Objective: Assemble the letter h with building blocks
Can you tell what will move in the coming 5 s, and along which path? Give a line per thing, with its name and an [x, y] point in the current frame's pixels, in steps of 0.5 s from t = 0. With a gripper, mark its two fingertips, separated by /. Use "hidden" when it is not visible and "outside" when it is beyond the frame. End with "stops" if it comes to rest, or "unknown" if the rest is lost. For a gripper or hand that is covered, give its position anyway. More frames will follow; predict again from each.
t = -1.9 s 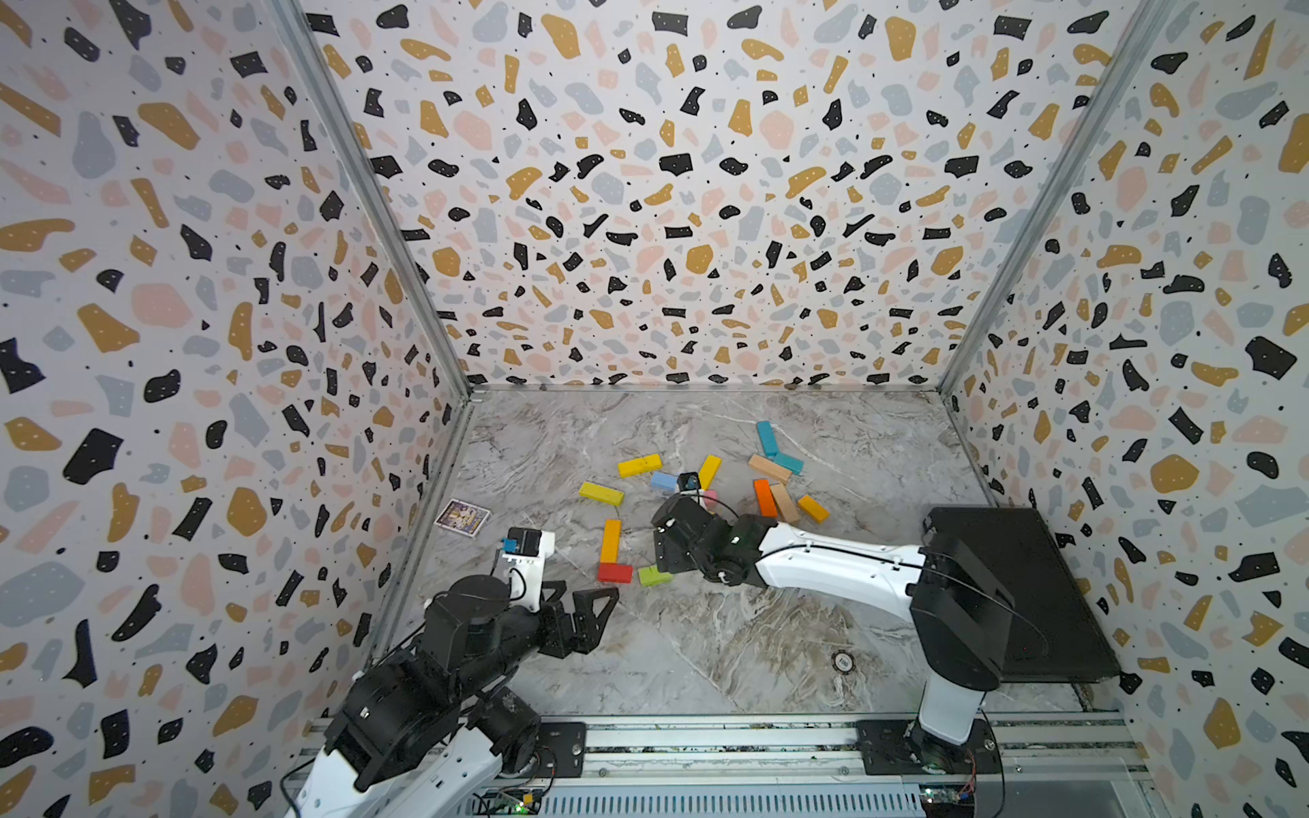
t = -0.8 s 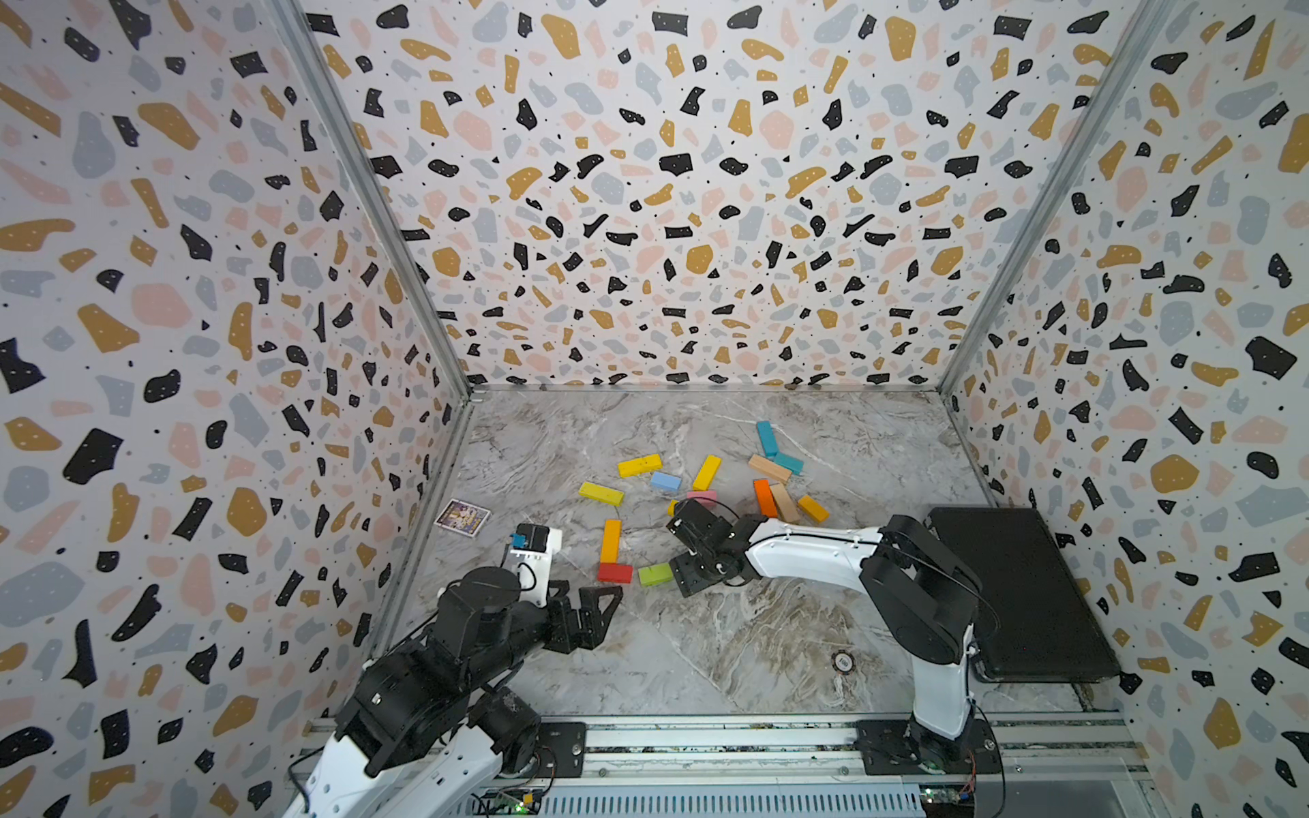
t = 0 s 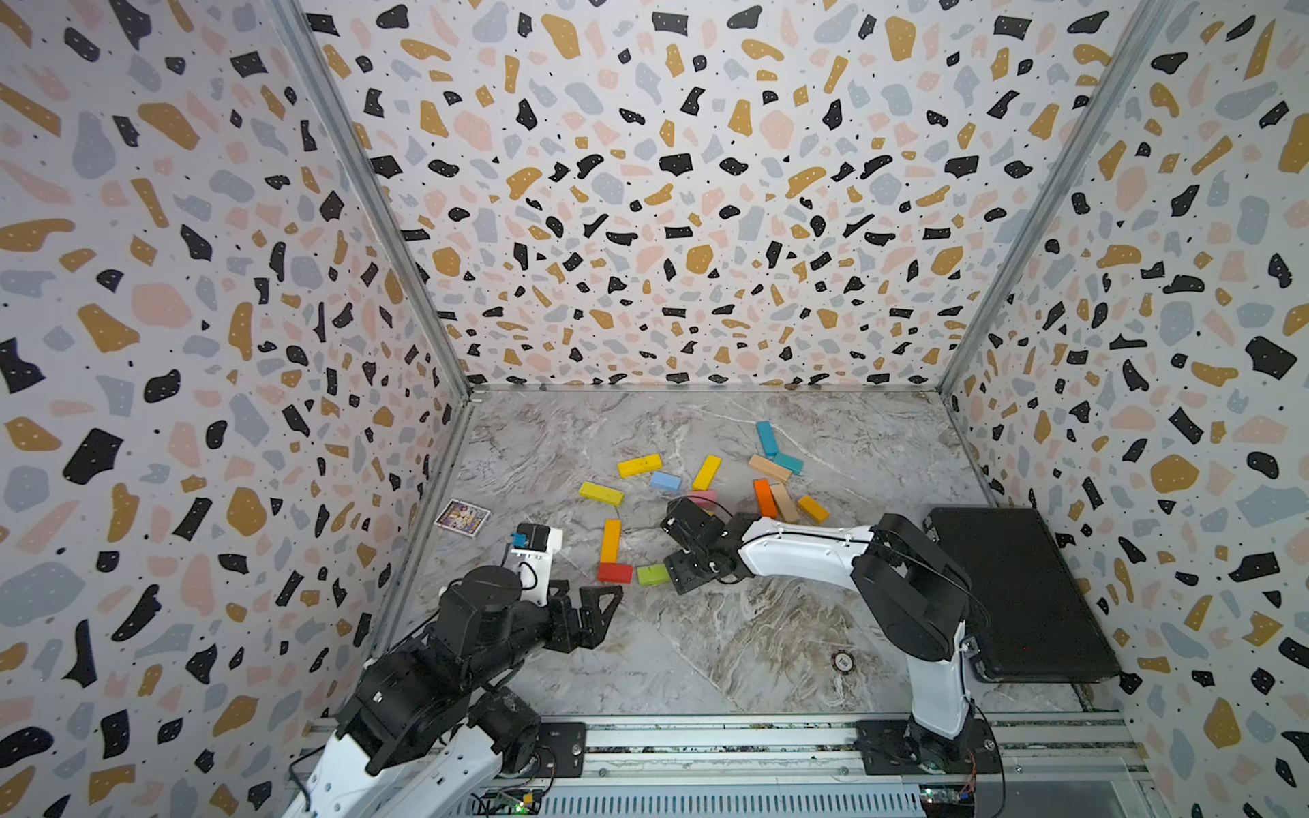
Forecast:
robot's left gripper: [570, 585]/[621, 591] [570, 584]/[621, 590] [569, 584]/[621, 590] [568, 584]/[620, 589] [569, 584]/[620, 589] [568, 584]/[620, 589] [569, 583]/[622, 586] [597, 563]/[646, 553] [610, 511]/[651, 496] [580, 492]/[608, 473] [588, 498]/[617, 479]
robot's right gripper: [672, 577]/[705, 562] [670, 580]/[702, 565] [667, 578]/[701, 562] [666, 576]/[699, 561] [665, 574]/[698, 562] [661, 584]/[694, 570] [683, 584]/[721, 569] [720, 579]/[756, 567] [750, 599]/[786, 591] stops

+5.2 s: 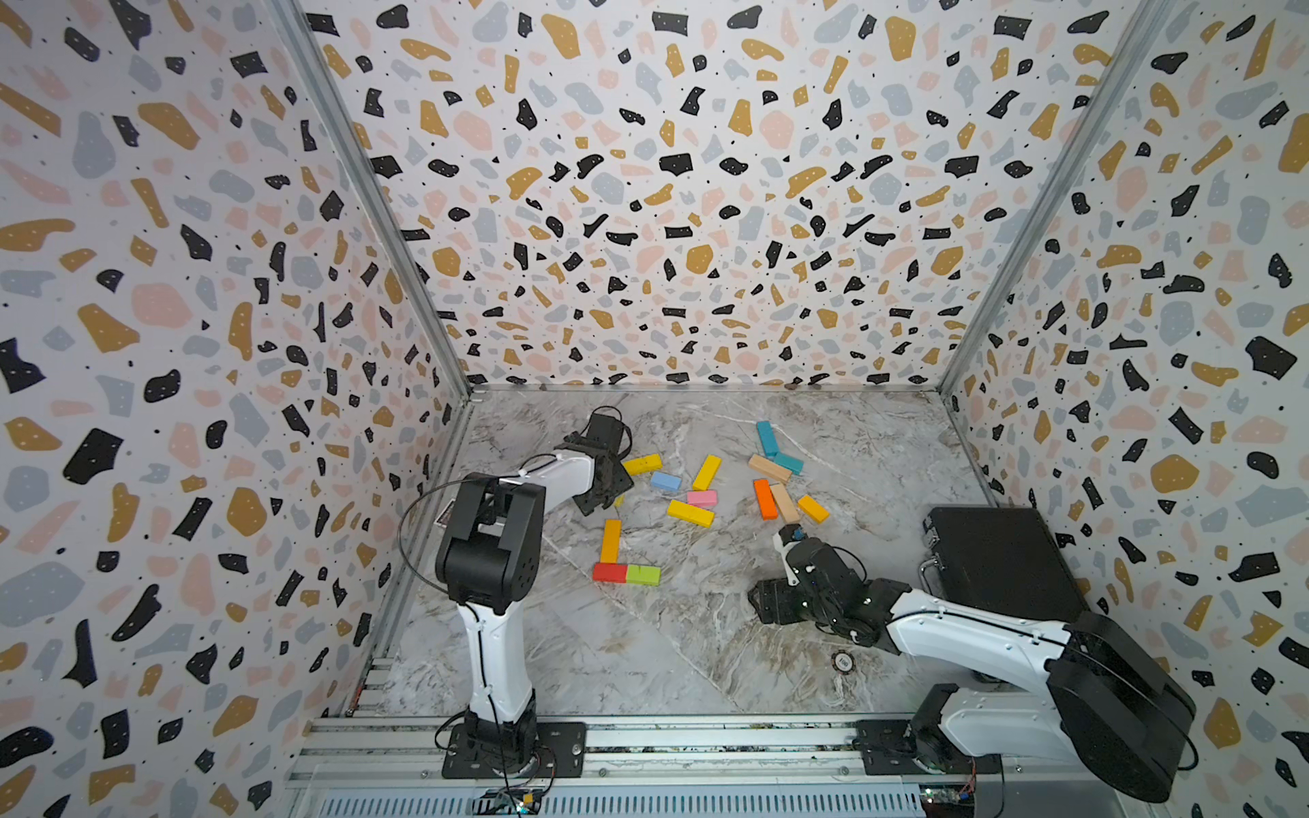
long yellow block: [601, 493] [606, 491] [611, 483] [613, 521] [613, 577] [607, 630] [603, 630] [603, 613] stops
robot's left gripper: [591, 501]/[620, 484] [599, 490]/[619, 480] [607, 472]/[619, 469] [600, 435]/[614, 432] [609, 556]/[624, 557] [597, 620]/[612, 622] [603, 616]/[618, 619] [599, 596]/[613, 597] [593, 603]/[607, 603] [591, 598]/[608, 598] [587, 586]/[613, 585]

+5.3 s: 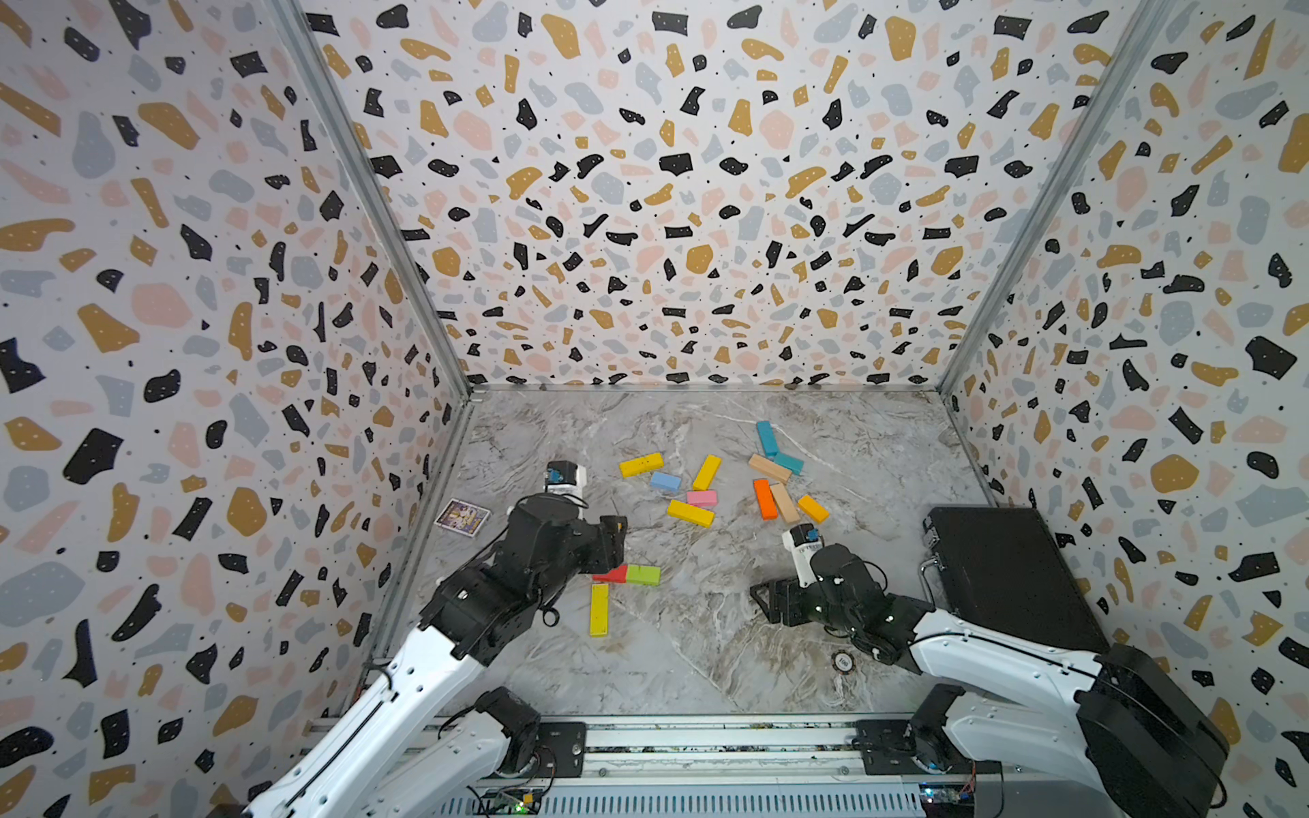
robot's left gripper: [586, 524]/[626, 523] [562, 536]/[617, 547] [524, 547]/[584, 565] [503, 545]/[566, 564] [492, 549]/[558, 568] [486, 548]/[553, 567] [483, 548]/[551, 568] [481, 549]/[549, 569] stops
robot's right gripper: [752, 591]/[782, 585] [678, 640]/[702, 618] [618, 679]/[635, 656] [579, 689]/[595, 666] [572, 676]/[600, 653] [563, 673]/[593, 652] [563, 665]/[593, 645] [562, 660]/[592, 641] [563, 656]/[593, 637] [579, 647]/[607, 626] [612, 543]/[647, 530]

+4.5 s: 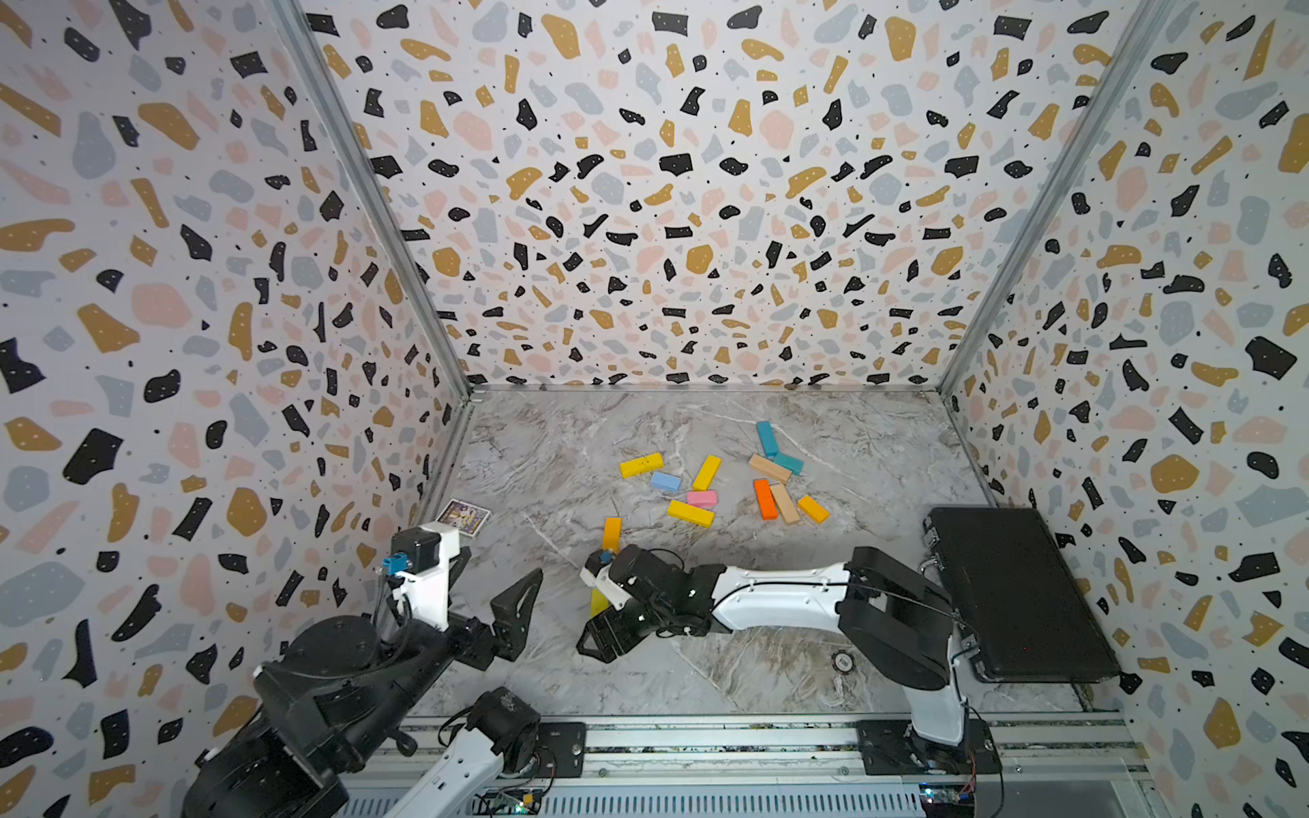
robot's right gripper: [579, 647]/[607, 626] [612, 543]/[647, 530] [604, 547]/[636, 536] [602, 550]/[623, 545] [601, 552]/[619, 548] [598, 552]/[616, 548] [594, 552]/[615, 546] [594, 537]/[623, 532] [589, 531]/[616, 526] [585, 530]/[613, 526] [595, 520]/[626, 516]

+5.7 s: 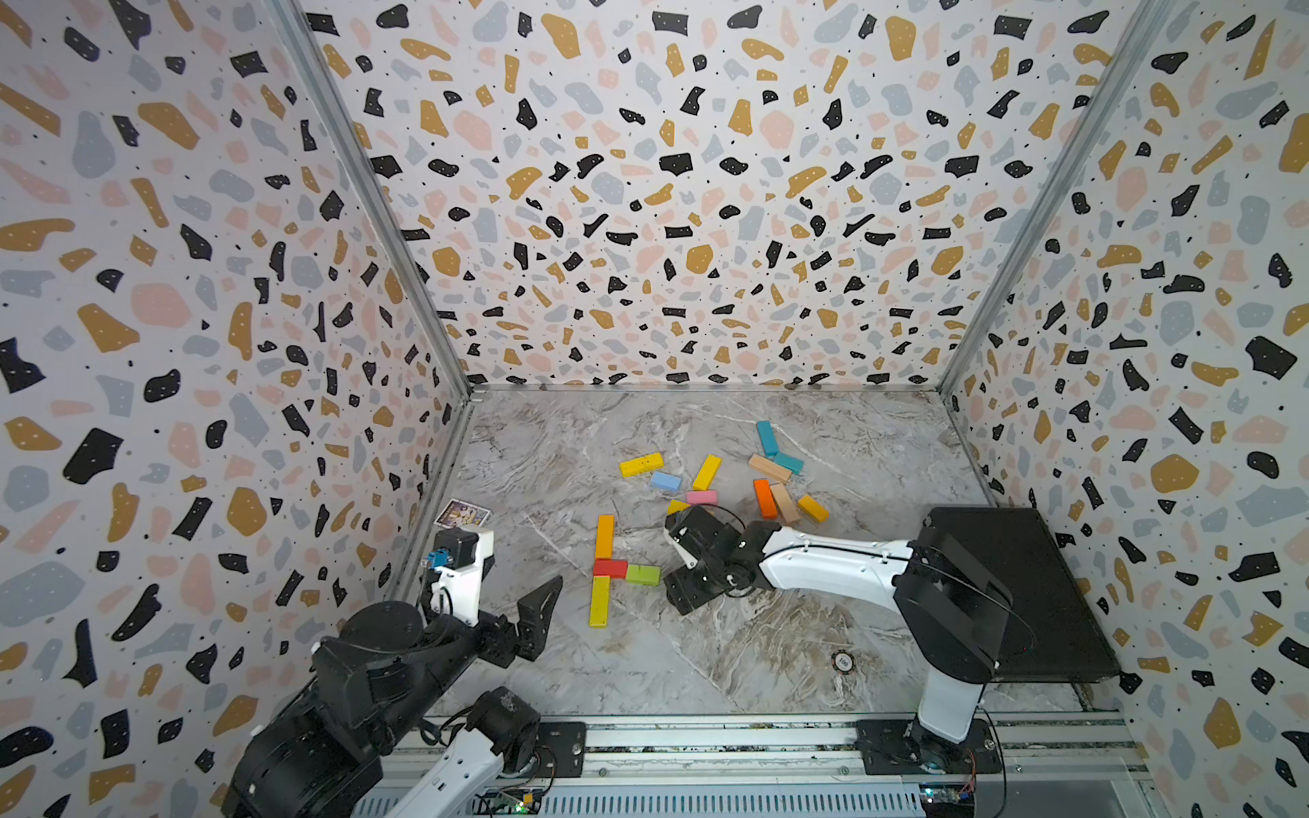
robot's left gripper: [497, 556]/[562, 578] [499, 556]/[564, 578] [500, 556]/[564, 577] [501, 555]/[566, 576] [503, 552]/[568, 573] [505, 551]/[570, 571] [509, 550]/[573, 572] [538, 550]/[598, 569] [619, 525]/[670, 527] [635, 477]/[677, 475] [619, 458]/[661, 465]
robot's right gripper: [669, 597]/[701, 579] [654, 602]/[683, 584] [648, 593]/[674, 578] [646, 589]/[672, 574] [646, 587]/[672, 572] [647, 584]/[673, 569] [645, 583]/[673, 567] [687, 547]/[718, 539] [729, 566]/[761, 560] [741, 580]/[772, 574] [736, 579]/[766, 573]

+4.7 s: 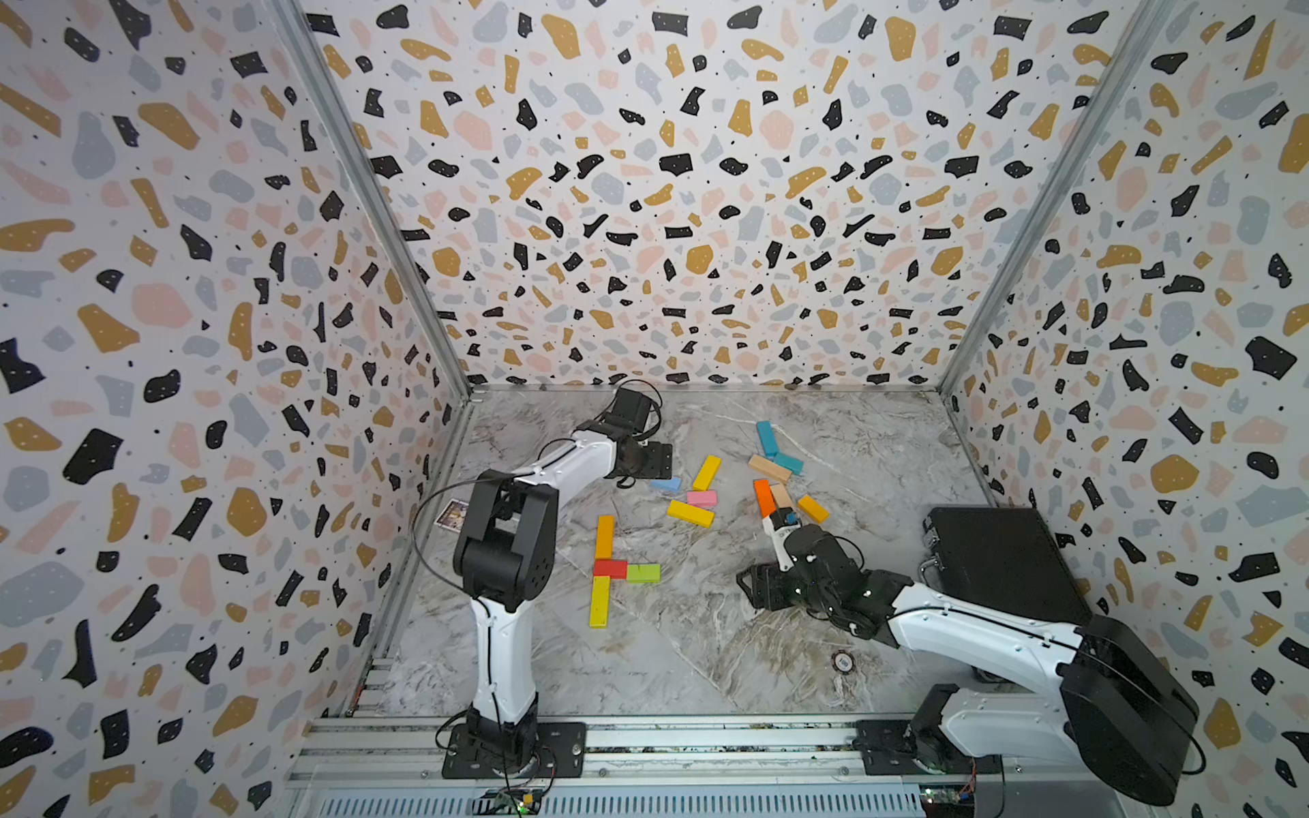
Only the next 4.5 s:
long yellow block: hidden [640, 464] [640, 464] [640, 463] [640, 461] [638, 454] hidden [652, 613] stops
robot's left gripper: [628, 466]/[670, 467] [618, 456]/[658, 466] [621, 452]/[657, 466] [626, 458]/[656, 470] [641, 460]/[653, 464] [633, 443]/[647, 444] [656, 582]/[671, 584] [648, 609]/[664, 608] stops
robot's right gripper: [738, 578]/[769, 572] [736, 579]/[766, 573] [737, 578]/[767, 572] [739, 577]/[769, 572] [741, 576]/[771, 571] [748, 575]/[779, 572] [754, 571]/[786, 569] [766, 568]/[798, 569] stops

